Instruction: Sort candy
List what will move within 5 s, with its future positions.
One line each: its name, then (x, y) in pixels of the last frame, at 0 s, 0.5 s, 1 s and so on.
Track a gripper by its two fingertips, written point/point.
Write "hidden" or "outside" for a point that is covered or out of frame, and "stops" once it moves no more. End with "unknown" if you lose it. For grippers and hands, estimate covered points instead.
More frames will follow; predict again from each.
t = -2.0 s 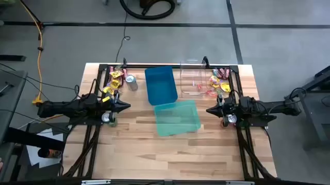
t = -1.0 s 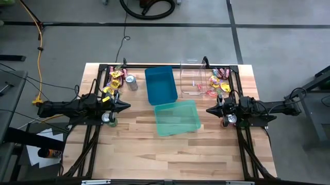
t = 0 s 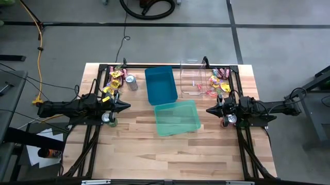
robot's left gripper: (131, 106)/(131, 106) (131, 106)/(131, 106) (131, 106)/(131, 106) (130, 105)/(130, 105) (107, 75)/(107, 75) (116, 69)/(118, 69) (115, 72)/(119, 73) (110, 80)/(115, 80) (113, 96)/(117, 98) (115, 96)/(118, 97) (117, 97)/(119, 98)

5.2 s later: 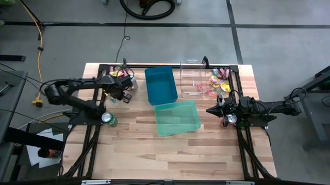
green wrapped candy: hidden hidden (148, 74) (154, 76) (158, 80) (153, 90) stops
robot's left gripper: (119, 98)/(119, 98) (124, 90)/(124, 90) (146, 78)/(146, 78) (156, 78)/(156, 78) (155, 77)/(157, 79) (148, 75)/(151, 79) (140, 67)/(142, 73) (139, 63)/(141, 66) (139, 61)/(142, 65) (135, 62)/(137, 66) (134, 62)/(136, 66)
robot's right gripper: (206, 111)/(206, 111) (206, 111)/(206, 111) (206, 111)/(206, 111) (206, 111)/(206, 111) (206, 111)/(206, 111) (206, 111)/(206, 111) (212, 92)/(212, 92) (223, 78)/(223, 78) (220, 73)/(222, 72) (211, 75)/(214, 74) (218, 86)/(223, 87)

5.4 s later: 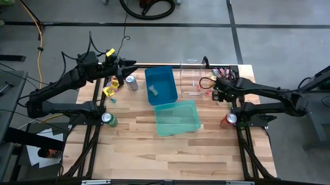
green wrapped candy: (219, 100) hidden hidden hidden (168, 85) (167, 91) (169, 95) stops
robot's left gripper: (136, 62)/(138, 67) (136, 62)/(138, 67) (135, 61)/(137, 66) (133, 59)/(135, 63) (133, 59)/(135, 63) (133, 60)/(135, 65) (134, 61)/(136, 65) (136, 62)/(139, 66) (115, 88)/(120, 93) (109, 100)/(113, 105) (113, 97)/(116, 102)
robot's right gripper: (221, 100)/(226, 100) (220, 98)/(224, 99) (220, 96)/(220, 96) (210, 66)/(210, 66) (170, 82)/(170, 81) (163, 88)/(165, 85) (165, 87)/(167, 81) (185, 84)/(188, 79) (189, 83)/(192, 78) (188, 83)/(191, 77) (186, 83)/(189, 77)

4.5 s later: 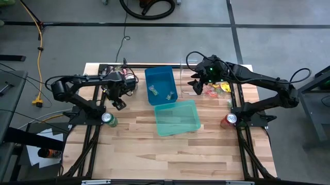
teal wrapped candy: (113, 100) (113, 100) hidden hidden hidden hidden (159, 91) (159, 98) stops
blue wrapped candy: hidden hidden hidden hidden hidden hidden hidden hidden (216, 72) (216, 72) (206, 74)
robot's left gripper: (109, 100)/(113, 105) (113, 97)/(116, 102) (111, 99)/(114, 104) (115, 101)/(115, 101) (142, 83)/(142, 83) (157, 87)/(157, 87) (156, 86)/(158, 89) (151, 67)/(154, 72) (142, 63)/(144, 67) (137, 64)/(139, 69) (137, 64)/(139, 68)
robot's right gripper: (188, 83)/(191, 77) (186, 83)/(189, 77) (186, 83)/(189, 77) (186, 83)/(189, 77) (183, 79)/(185, 73) (185, 82)/(188, 76) (186, 83)/(189, 77) (202, 65)/(209, 65) (212, 66)/(218, 66) (213, 72)/(219, 73) (215, 74)/(218, 74)

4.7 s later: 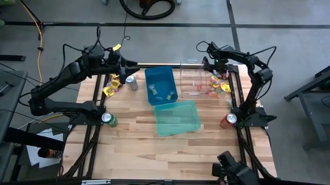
blue wrapped candy: (216, 72) (200, 74) (185, 76) (170, 78) (166, 82) (162, 86) stops
robot's right gripper: (213, 73)/(219, 74) (216, 74)/(217, 74) (209, 62)/(209, 62) (172, 81)/(172, 81) (164, 89)/(164, 89) (175, 90)/(176, 84) (200, 83)/(201, 77) (198, 89)/(198, 83) stops

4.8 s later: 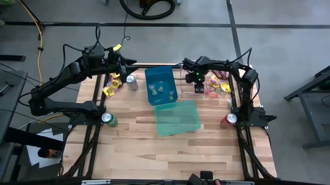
robot's right gripper: (198, 88)/(198, 84) (199, 88)/(199, 84) (199, 85)/(199, 85) (196, 78)/(196, 78) (201, 88)/(202, 83) (200, 90)/(200, 84) (200, 89)/(200, 84) (201, 86)/(201, 84) (192, 72)/(192, 72) (184, 67)/(184, 67) (180, 78)/(180, 78)

